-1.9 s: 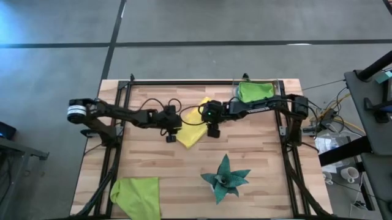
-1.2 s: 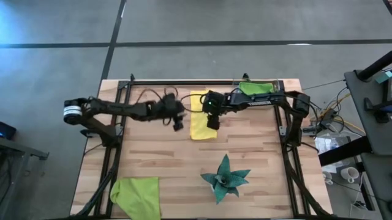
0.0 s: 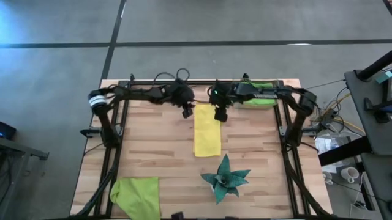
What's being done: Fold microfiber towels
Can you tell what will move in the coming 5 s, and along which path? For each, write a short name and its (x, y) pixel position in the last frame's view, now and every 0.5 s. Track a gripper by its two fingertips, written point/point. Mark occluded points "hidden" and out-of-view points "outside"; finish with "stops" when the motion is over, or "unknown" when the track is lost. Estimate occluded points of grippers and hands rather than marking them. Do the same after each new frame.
yellow microfiber towel: (207, 130) (207, 130) (207, 130) (204, 127) (201, 125) (199, 122) (193, 108) (192, 112) (191, 115) stops
robot's left gripper: (193, 102)/(194, 106) (196, 102)/(196, 106) (196, 102)/(197, 108) (195, 103)/(195, 105) (192, 104)/(193, 105) (192, 103)/(192, 103) (185, 85)/(185, 85) (181, 98)/(181, 98) (181, 113)/(181, 113) (180, 117)/(180, 117) (173, 115)/(172, 121)
robot's right gripper: (215, 110)/(216, 104) (213, 108)/(213, 103) (214, 109)/(214, 104) (215, 109)/(215, 104) (213, 105)/(213, 100) (210, 104)/(210, 102) (207, 89)/(207, 89) (206, 104)/(206, 104) (205, 115)/(205, 115) (203, 122)/(203, 122) (202, 125)/(201, 119)

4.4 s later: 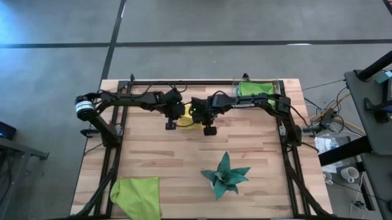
yellow microfiber towel: (190, 116) (189, 116) (189, 117) (189, 118) (189, 119) (189, 120) (188, 124) (184, 125) (184, 125) (186, 137) (187, 141)
robot's left gripper: (180, 116)/(180, 116) (176, 116)/(175, 120) (181, 113)/(182, 118) (179, 116)/(180, 121) (181, 112)/(181, 118) (183, 126)/(183, 131) (178, 136)/(177, 141) (171, 126)/(171, 132) (188, 119)/(190, 125) (200, 135)/(199, 141) (188, 146)/(186, 152)
robot's right gripper: (203, 122)/(203, 122) (202, 126)/(201, 121) (196, 121)/(196, 115) (203, 126)/(203, 120) (199, 129)/(199, 123) (190, 111)/(192, 103) (185, 114)/(185, 105) (183, 115)/(184, 107) (198, 107)/(199, 98) (213, 105)/(215, 96) (202, 124)/(207, 117)

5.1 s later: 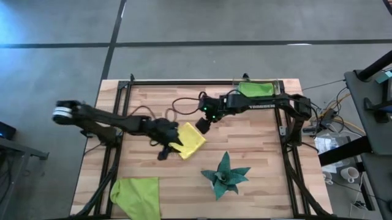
yellow microfiber towel: (187, 141) (187, 141) (187, 141) (187, 140) (210, 117) (229, 96) (240, 88) (250, 91) (255, 93) (257, 94) (259, 95)
robot's left gripper: (183, 145)/(181, 151) (172, 134)/(172, 140) stops
robot's right gripper: (201, 124)/(206, 118) (191, 132)/(197, 127) (193, 136)/(198, 131) (195, 134)/(195, 133) (206, 116)/(207, 116) (233, 87)/(233, 87) (249, 82)/(249, 82) (260, 91)/(261, 91) (265, 94)/(266, 94) (265, 86)/(270, 84) (260, 90)/(265, 89)

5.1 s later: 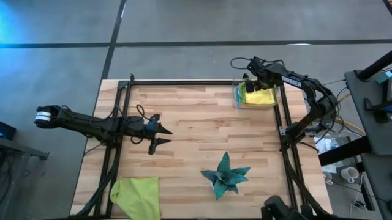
robot's left gripper: (172, 134)/(172, 140) (172, 134)/(172, 140) (172, 134)/(172, 140) (172, 134)/(172, 140) (171, 135)/(171, 141) (172, 135)/(172, 141) (172, 135)/(172, 141) (174, 133)/(174, 139) (159, 159)/(158, 165) (149, 184)/(148, 190) (155, 182)/(151, 188)
robot's right gripper: (260, 87)/(265, 87) (268, 82)/(268, 82) (267, 90)/(267, 90) (270, 87)/(270, 87) (273, 98)/(273, 98) (268, 104)/(268, 104) (268, 94)/(268, 94) (238, 83)/(238, 83) (219, 106)/(219, 106) (216, 112)/(216, 112) (216, 118)/(216, 118)

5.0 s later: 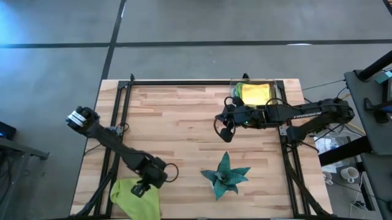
lime green microfiber towel: (138, 197) (138, 197) (139, 197) (155, 177) (167, 156) (176, 137) (179, 134) (181, 130) (184, 130) stops
robot's left gripper: (155, 182)/(151, 188) (161, 177)/(154, 183) (159, 177)/(157, 179) (161, 155)/(161, 155) (171, 127)/(171, 127) (175, 112)/(175, 112) (176, 108)/(176, 108) (174, 104)/(174, 104) (174, 108)/(174, 108) stops
robot's right gripper: (216, 118)/(216, 118) (216, 117)/(216, 117) (216, 117)/(216, 117) (216, 112)/(216, 112) (215, 107)/(217, 103) (205, 117)/(207, 111) (196, 131)/(198, 123) (202, 138)/(203, 132) (203, 135)/(202, 128) (201, 130)/(201, 123) (203, 131)/(203, 128)

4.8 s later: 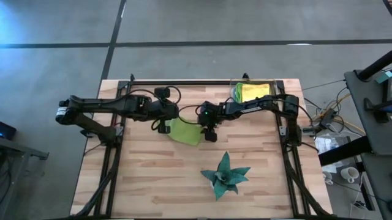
lime green microfiber towel: (184, 130) (187, 127) (182, 110) (189, 78) (193, 112) (196, 130) (197, 132) (197, 131) stops
robot's left gripper: (175, 109)/(175, 109) (173, 108)/(173, 108) (165, 89)/(165, 89) (165, 66)/(165, 66) (172, 116)/(172, 116) (177, 154)/(177, 154) (179, 134)/(179, 134) (175, 129)/(175, 129) (175, 127)/(175, 127) (175, 123)/(175, 123) (175, 122)/(175, 123)
robot's right gripper: (201, 134)/(201, 129) (204, 124)/(204, 124) (208, 98)/(208, 98) (215, 64)/(215, 64) (218, 114)/(218, 114) (228, 146)/(228, 146) (220, 126)/(220, 126) (217, 120)/(217, 120) (217, 119)/(217, 119) (218, 115)/(218, 115) (217, 115)/(217, 113)

